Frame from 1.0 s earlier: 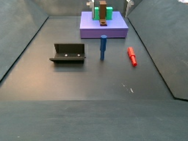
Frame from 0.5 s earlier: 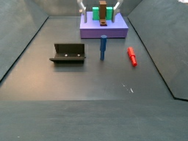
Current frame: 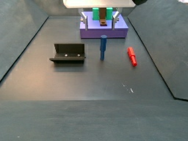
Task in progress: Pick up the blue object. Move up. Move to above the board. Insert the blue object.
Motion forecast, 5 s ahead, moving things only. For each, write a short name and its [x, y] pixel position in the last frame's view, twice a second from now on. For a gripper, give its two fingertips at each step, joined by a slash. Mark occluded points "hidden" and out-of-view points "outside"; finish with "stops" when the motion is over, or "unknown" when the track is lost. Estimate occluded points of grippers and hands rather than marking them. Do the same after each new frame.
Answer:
blue peg: [103, 47] [103, 47] [103, 47] [103, 47] [103, 46] [104, 45] [104, 43] [106, 28] [110, 1] hidden hidden
gripper: [87, 29]/[111, 28] [89, 35]/[112, 34] [90, 43]/[112, 42] [96, 46]/[109, 45] [97, 44]/[107, 44] [98, 43]/[108, 43] [98, 44]/[108, 44] [99, 32]/[110, 31] outside outside outside

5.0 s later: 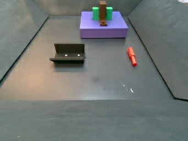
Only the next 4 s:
gripper: outside outside outside outside outside outside [98, 1]/[105, 1] [98, 6]/[104, 6] [97, 6]/[104, 6]

